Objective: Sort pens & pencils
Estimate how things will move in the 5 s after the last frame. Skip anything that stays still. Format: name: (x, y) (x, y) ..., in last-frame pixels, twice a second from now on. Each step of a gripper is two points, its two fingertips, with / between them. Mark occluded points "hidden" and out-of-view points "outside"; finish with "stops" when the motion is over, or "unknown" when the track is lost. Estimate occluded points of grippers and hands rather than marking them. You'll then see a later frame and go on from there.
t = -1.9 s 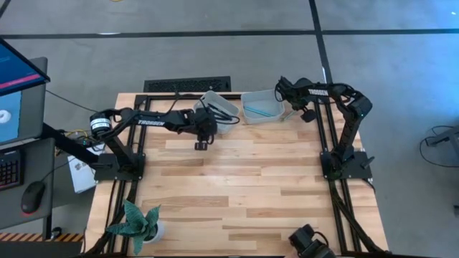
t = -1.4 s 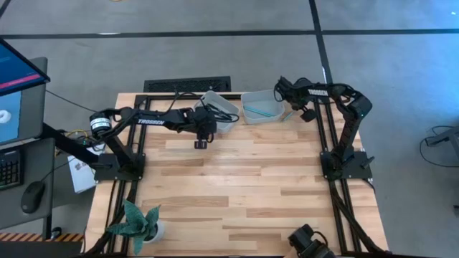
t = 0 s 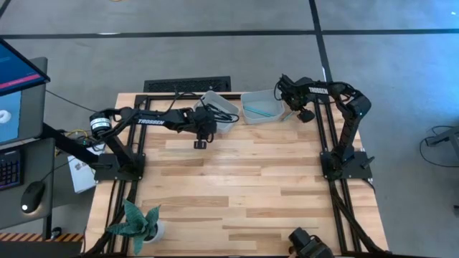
clear tub with teal pens: (262, 106) (261, 107) (260, 107) (259, 108) (258, 109) (257, 110) (257, 110) (257, 110) (257, 110) (256, 110) (253, 111)
robot's right gripper: (292, 112)/(299, 120) (292, 112)/(297, 118) (293, 113)/(294, 113) (294, 111)/(294, 112) (294, 110)/(294, 110) (293, 110)/(293, 110) (293, 111)/(295, 113) stops

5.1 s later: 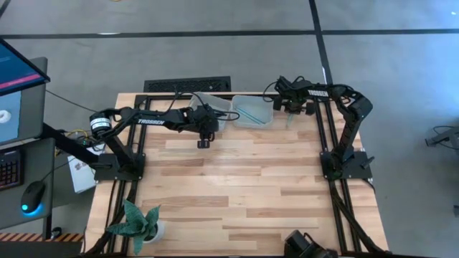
light teal pen: (291, 115) (293, 118) (293, 120) (293, 120) (292, 118) (291, 107) (285, 92) (268, 89) (259, 101) (256, 111) (255, 116)
robot's right gripper: (290, 114)/(292, 114) (290, 117)/(291, 117) (289, 118)/(290, 117) (289, 117)/(290, 116) (288, 115)/(289, 114) (289, 110)/(291, 109) (282, 92)/(284, 91) (264, 79)/(265, 78) (252, 90)/(253, 89) (252, 99)/(253, 98) (255, 104)/(256, 103)

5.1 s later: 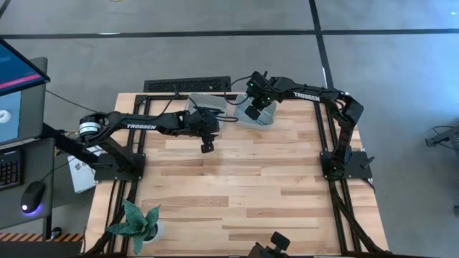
robot's left gripper: (218, 130)/(218, 135) (218, 130)/(218, 135) (217, 129)/(218, 134) (205, 98)/(207, 104) (168, 72)/(172, 76) (163, 80)/(167, 84) (161, 92)/(165, 95) (159, 102)/(162, 105) (161, 108)/(165, 111) (164, 112)/(167, 114) (164, 112)/(167, 114)
robot's right gripper: (255, 105)/(256, 104) (255, 105)/(256, 103) (254, 104)/(257, 101) (264, 64)/(268, 60) (286, 61)/(290, 55) (301, 84)/(305, 78) (321, 106)/(323, 100) (314, 112)/(316, 106) (303, 113)/(305, 109) (295, 119)/(297, 115) (291, 124)/(293, 120)

